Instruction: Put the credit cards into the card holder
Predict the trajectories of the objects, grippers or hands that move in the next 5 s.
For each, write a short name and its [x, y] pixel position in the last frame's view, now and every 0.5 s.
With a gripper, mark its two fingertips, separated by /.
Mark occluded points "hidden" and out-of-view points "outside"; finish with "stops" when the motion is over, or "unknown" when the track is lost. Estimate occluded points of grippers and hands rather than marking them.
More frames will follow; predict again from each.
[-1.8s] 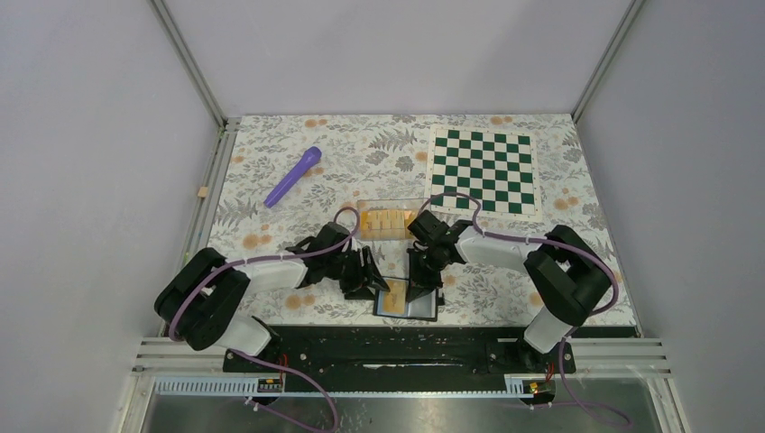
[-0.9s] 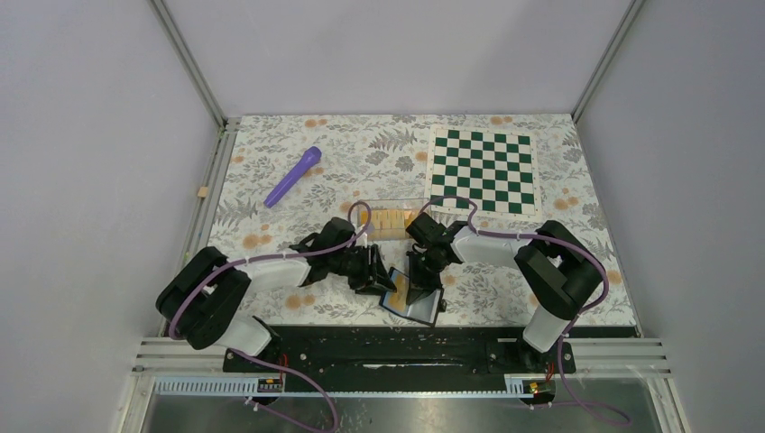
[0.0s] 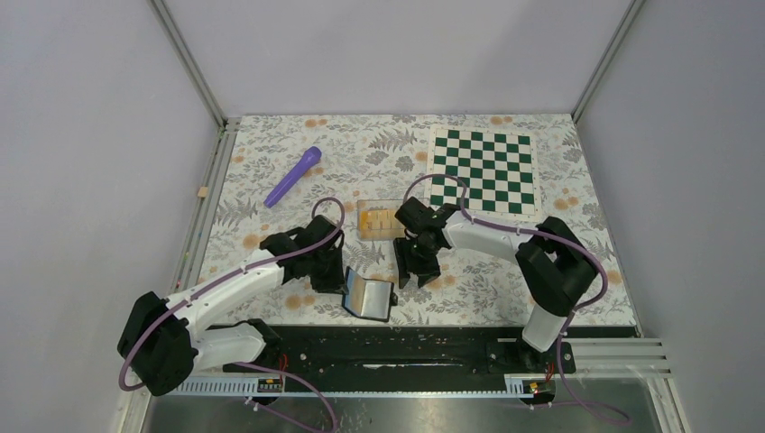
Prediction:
robot's left gripper: [346, 291]/[346, 291] [343, 289]/[344, 289] [342, 290]/[343, 290] [343, 288]/[346, 288] [364, 288]/[379, 285] [373, 294]/[387, 290] [362, 297]/[368, 296] [360, 303]/[361, 303] [359, 302]/[362, 302] [370, 292]/[382, 290] [374, 293]/[378, 292]
robot's right gripper: [401, 287]/[418, 285] [386, 293]/[412, 291] [382, 291]/[396, 288] [394, 292]/[394, 292] [397, 296]/[397, 296] [394, 296]/[394, 296] [384, 292]/[384, 292] [370, 289]/[370, 289] [362, 287]/[362, 287] [370, 272]/[372, 272] [381, 280]/[382, 280]

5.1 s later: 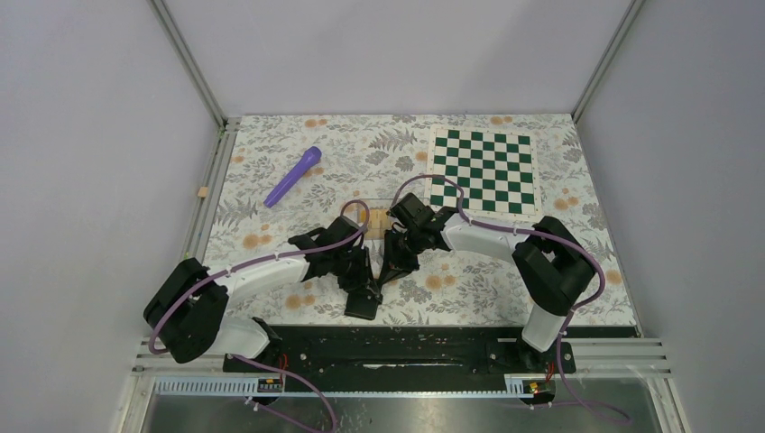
robot's left gripper: [374, 293]/[378, 292] [376, 293]/[376, 293] [367, 293]/[367, 293] [365, 294]/[365, 294] [369, 291]/[370, 291] [369, 291]/[370, 291] [368, 291]/[369, 291] [366, 292]/[367, 292] [357, 288]/[367, 288] [361, 293]/[365, 293] [363, 293]/[365, 293]
robot's right gripper: [381, 280]/[382, 280] [382, 282]/[384, 282] [383, 283]/[385, 284] [380, 290]/[382, 290] [378, 292]/[379, 292] [378, 293]/[378, 293] [373, 294]/[373, 294] stops

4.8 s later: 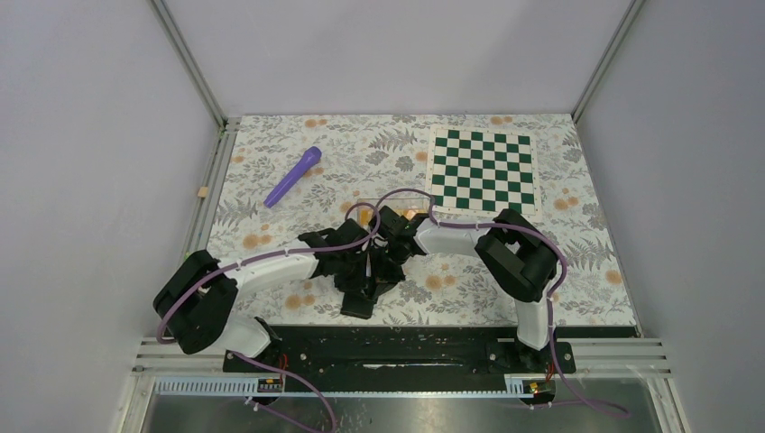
robot's left gripper: [364, 293]/[365, 293] [358, 293]/[364, 293] [358, 292]/[362, 293] [360, 293]/[361, 293] [356, 293]/[357, 293] [356, 293]/[357, 293] [352, 286]/[355, 286] [352, 282]/[360, 282] [355, 291]/[363, 291] [356, 296]/[363, 294] [364, 295]/[370, 293]

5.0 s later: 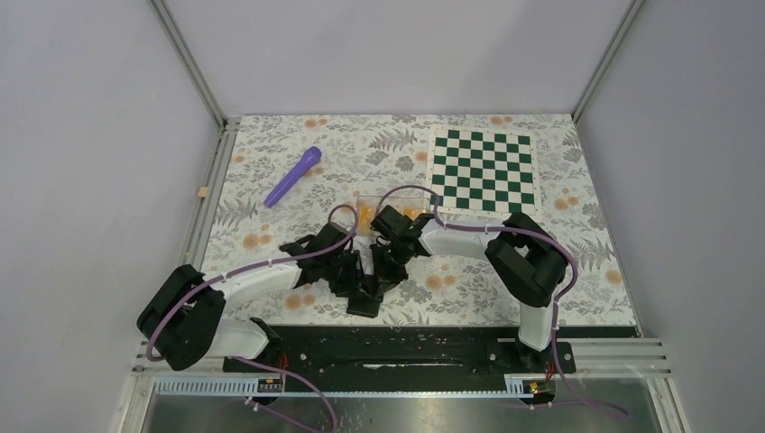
robot's left gripper: [364, 295]/[370, 293] [370, 294]/[372, 293] [371, 291]/[376, 289] [377, 288]/[378, 288] [378, 290]/[379, 289] [374, 291]/[374, 291] [375, 287]/[376, 287] [374, 288]/[375, 288] [374, 288]/[374, 288] [372, 287]/[374, 287] [364, 288]/[371, 288]

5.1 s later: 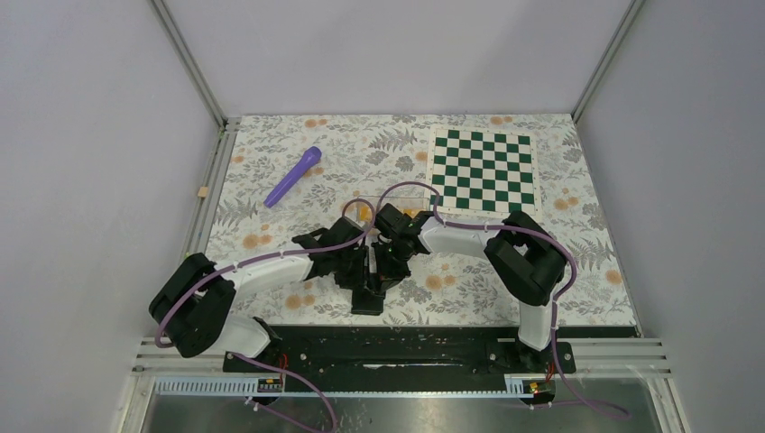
robot's left gripper: [366, 289]/[372, 288] [369, 290]/[372, 290] [369, 290]/[371, 290] [369, 291]/[370, 291] [365, 290]/[370, 290] [360, 267]/[377, 264] [345, 269]/[356, 259] [341, 284]/[352, 272] [339, 284]/[353, 270] [324, 252]/[335, 236] [284, 218]/[311, 210]
robot's right gripper: [378, 291]/[378, 291] [379, 291]/[379, 291] [378, 292]/[378, 292] [378, 292]/[378, 292] [378, 292]/[378, 292] [373, 273]/[373, 273] [398, 271]/[413, 274] [395, 275]/[419, 282] [395, 273]/[422, 280] [437, 245]/[466, 253] [488, 223]/[523, 228]

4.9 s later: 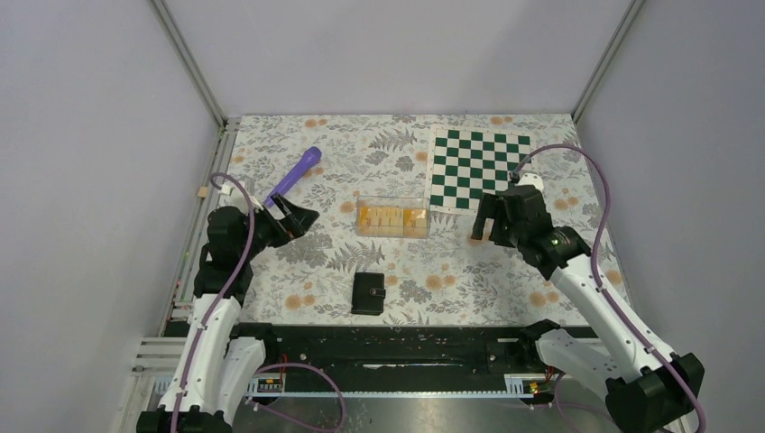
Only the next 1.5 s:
robot's left gripper: [293, 222]/[317, 212] [268, 213]/[300, 208] [266, 224]/[298, 220] [266, 207]/[298, 206]
robot's right gripper: [476, 226]/[511, 231] [496, 218]/[531, 222] [505, 216]/[537, 222] [500, 203]/[532, 207]

